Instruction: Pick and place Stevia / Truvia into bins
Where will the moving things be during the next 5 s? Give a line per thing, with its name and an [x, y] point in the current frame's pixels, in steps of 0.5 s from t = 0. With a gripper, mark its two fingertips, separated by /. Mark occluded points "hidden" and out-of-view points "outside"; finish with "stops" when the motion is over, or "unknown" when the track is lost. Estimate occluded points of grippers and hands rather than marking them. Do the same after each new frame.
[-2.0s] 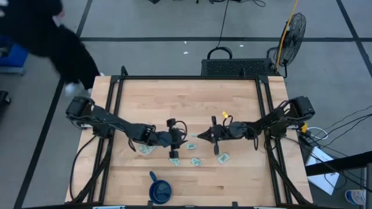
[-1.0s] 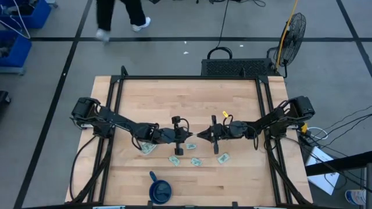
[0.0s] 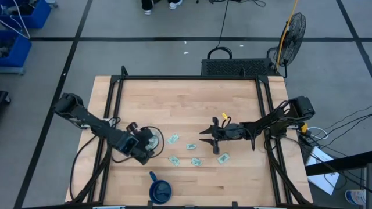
green sweetener packet: [191, 146] [191, 146] [191, 146] [191, 146] [191, 146] [190, 144] [187, 144] [185, 142] [184, 140] [184, 140] hidden
robot's left gripper: [149, 136]/[149, 137] [146, 137]/[148, 139] [157, 133]/[158, 135] [174, 132]/[175, 134] [173, 128]/[175, 134] [173, 128]/[175, 134] [179, 135]/[179, 141] [182, 138]/[182, 145] [183, 136]/[183, 143] [184, 138]/[184, 141] [180, 134]/[180, 134]
robot's right gripper: [199, 139]/[199, 134] [199, 142]/[199, 136] [203, 153]/[201, 147] [197, 150]/[196, 145] [194, 147]/[193, 142] [193, 144]/[193, 143] [187, 140]/[187, 140] [186, 142]/[186, 142] [185, 141]/[185, 141] [185, 140]/[185, 140] [186, 141]/[185, 136]

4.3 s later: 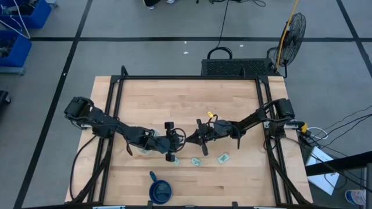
green sweetener packet: [184, 140] hidden hidden hidden hidden hidden hidden hidden [151, 139] stops
green sweetener packet: [223, 158] [223, 158] [223, 158] [223, 158] [223, 158] [223, 158] [223, 158] [223, 157] [210, 147] [204, 139] [200, 132]
robot's left gripper: [184, 136]/[184, 143] [184, 138]/[184, 139] [163, 129]/[163, 130] [152, 134]/[153, 136] [158, 129]/[160, 131] [180, 129]/[181, 132] [180, 129]/[181, 132] [180, 126]/[181, 129] [180, 124]/[182, 126] [184, 131]/[185, 134] [189, 128]/[190, 131]
robot's right gripper: [185, 140]/[185, 140] [185, 141]/[185, 138] [187, 140]/[187, 135] [187, 140]/[187, 135] [189, 145]/[189, 139] [219, 157]/[219, 151] [226, 156]/[226, 150] [225, 154]/[225, 152] [213, 144]/[213, 144] [204, 133]/[204, 133] [202, 126]/[202, 126]

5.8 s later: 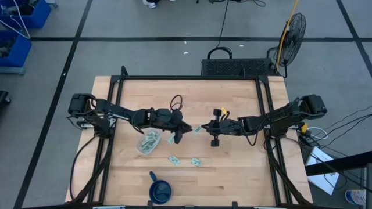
green sweetener packet: [199, 129] [195, 127] hidden hidden hidden hidden [146, 145] stops
robot's left gripper: [191, 128]/[192, 130] [191, 126]/[192, 129] [191, 125]/[192, 126] [185, 127]/[185, 127] [154, 140]/[154, 140] [149, 136]/[150, 137] [149, 131]/[151, 133] [151, 129]/[153, 131] [158, 127]/[160, 129] [174, 128]/[176, 131] [176, 128]/[177, 131]
robot's right gripper: [201, 126]/[201, 126] [198, 124]/[198, 124] [197, 124]/[197, 124] [201, 123]/[202, 120] [204, 128]/[205, 124] [201, 145]/[200, 139] [199, 157]/[197, 150] [200, 166]/[197, 159] [202, 169]/[199, 163] [202, 168]/[198, 162] [199, 167]/[196, 161]

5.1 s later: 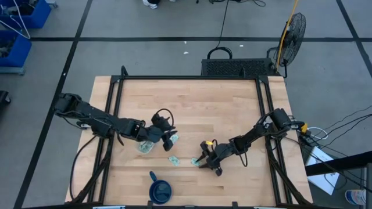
green sweetener packet: [196, 162] [195, 159] [192, 154] [190, 150] [188, 145] hidden hidden hidden hidden hidden hidden
robot's left gripper: [175, 128]/[177, 131] [175, 128]/[177, 131] [175, 128]/[177, 131] [178, 140]/[179, 144] [184, 143]/[184, 148] [188, 141]/[189, 149] [189, 143]/[189, 144] [172, 131]/[172, 132] [153, 132]/[153, 132] [152, 133]/[154, 134] [147, 143]/[148, 144]
robot's right gripper: [198, 166]/[195, 161] [196, 161]/[196, 161] [194, 161]/[194, 161] [190, 149]/[190, 149] [189, 145]/[189, 145] [189, 143]/[189, 143] [189, 144]/[189, 143] [190, 147]/[190, 142] stops

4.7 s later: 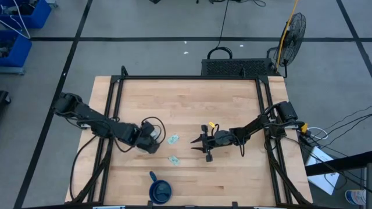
green sweetener packet: [174, 160] [174, 160] [174, 160] [174, 160] [174, 160] [174, 160] [174, 160] [174, 159] [169, 154] [148, 143] hidden
robot's left gripper: [150, 136]/[152, 138] [152, 138]/[154, 140] [164, 134]/[165, 136] [168, 140]/[168, 143] [173, 157]/[173, 159] [173, 157]/[173, 160] [172, 152]/[173, 157] [171, 154]/[171, 158] [172, 151]/[172, 151] [144, 137]/[145, 137] [142, 134]/[144, 137]
robot's right gripper: [191, 147]/[190, 143] [191, 150]/[190, 146] [186, 154]/[183, 146] [187, 157]/[184, 149] [187, 156]/[185, 148] [187, 156]/[184, 147] stops

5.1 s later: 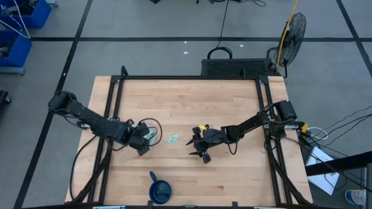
green sweetener packet: [173, 139] [173, 139] [173, 139] [172, 138] [172, 137] [169, 136] [157, 137] [148, 137] stops
robot's left gripper: [141, 135]/[144, 139] [154, 134]/[156, 138] [168, 137]/[170, 141] [169, 138]/[170, 142] [168, 138]/[169, 139] [162, 137]/[162, 137] [141, 136]/[141, 136] [141, 137]/[144, 141] [136, 132]/[137, 136] [137, 119]/[139, 124] [131, 109]/[133, 113]
robot's right gripper: [188, 153]/[186, 145] [187, 147]/[185, 139] [187, 146]/[185, 138] [187, 146]/[185, 138] [187, 146]/[185, 138] [187, 147]/[186, 139] [189, 147]/[187, 139] [191, 147]/[189, 139] [212, 138]/[209, 128] [227, 134]/[224, 124] [233, 133]/[231, 124]

